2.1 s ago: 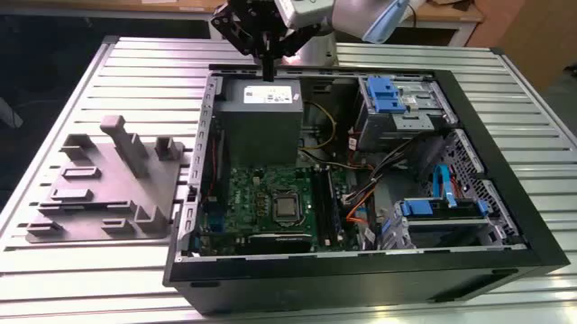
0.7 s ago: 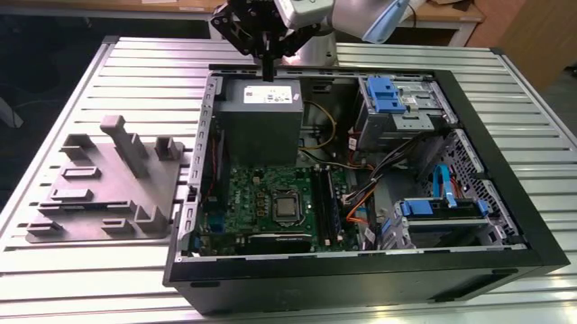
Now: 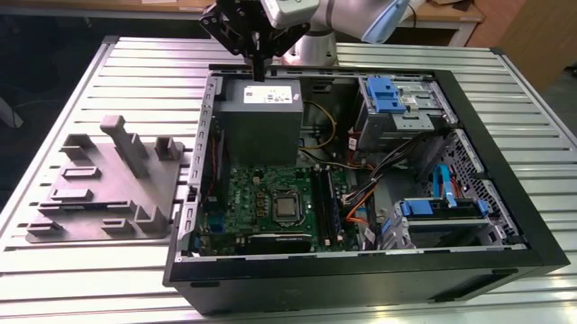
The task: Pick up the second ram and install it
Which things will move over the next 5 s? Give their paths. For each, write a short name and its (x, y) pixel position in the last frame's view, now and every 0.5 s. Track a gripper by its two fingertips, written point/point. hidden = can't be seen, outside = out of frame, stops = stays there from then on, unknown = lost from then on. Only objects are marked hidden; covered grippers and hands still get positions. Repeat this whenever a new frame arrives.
gripper: (262, 83)/(262, 83) (256, 83)/(256, 83) (249, 83)/(248, 83) (242, 83)/(242, 83) (234, 84)/(234, 84) (227, 84)/(227, 84) (221, 84)/(221, 84) (217, 85)/(217, 85) (212, 85)/(212, 85) (206, 85)/(206, 85) (200, 86)/(200, 86)

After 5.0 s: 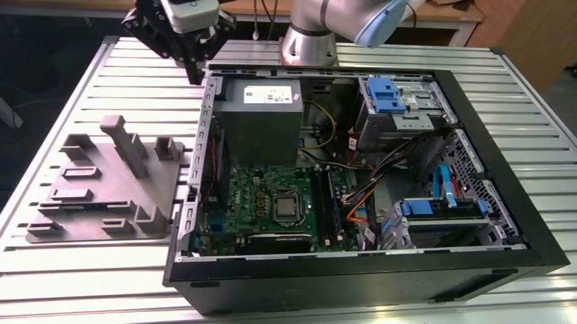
gripper: (200, 86)/(200, 86) (193, 86)/(193, 86) (186, 87)/(185, 87) (178, 88)/(177, 88) (170, 88)/(170, 88) (161, 89)/(161, 89) (154, 91)/(153, 91) (147, 93)/(147, 93) (138, 97)/(138, 97) (132, 102)/(131, 102) (123, 106)/(123, 106)

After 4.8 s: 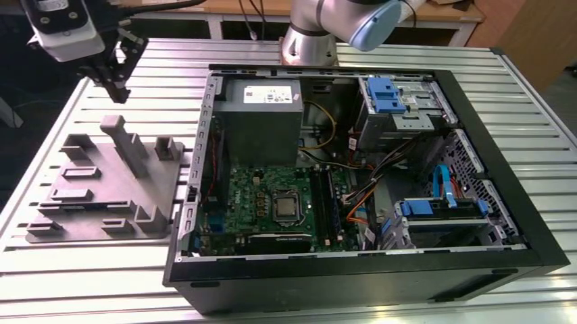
gripper: (126, 104)/(126, 104) (118, 108)/(118, 108) (112, 112)/(112, 112) (107, 116)/(107, 116) (102, 121)/(102, 121) (96, 125)/(96, 125) (91, 130)/(91, 130) (86, 134)/(86, 134) (83, 139)/(82, 139) (79, 144)/(79, 144) (77, 150)/(77, 150)

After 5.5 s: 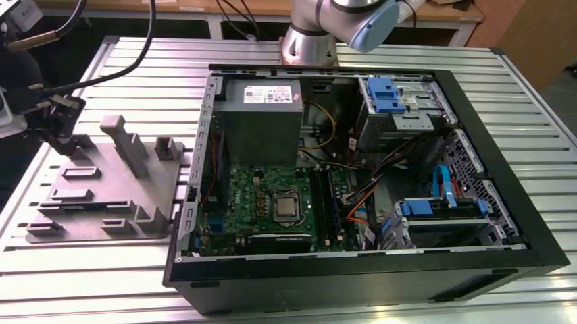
gripper: (75, 155)/(74, 155) (72, 160)/(72, 160) (71, 164)/(71, 164) (74, 168)/(74, 168) (76, 172)/(76, 172) stops

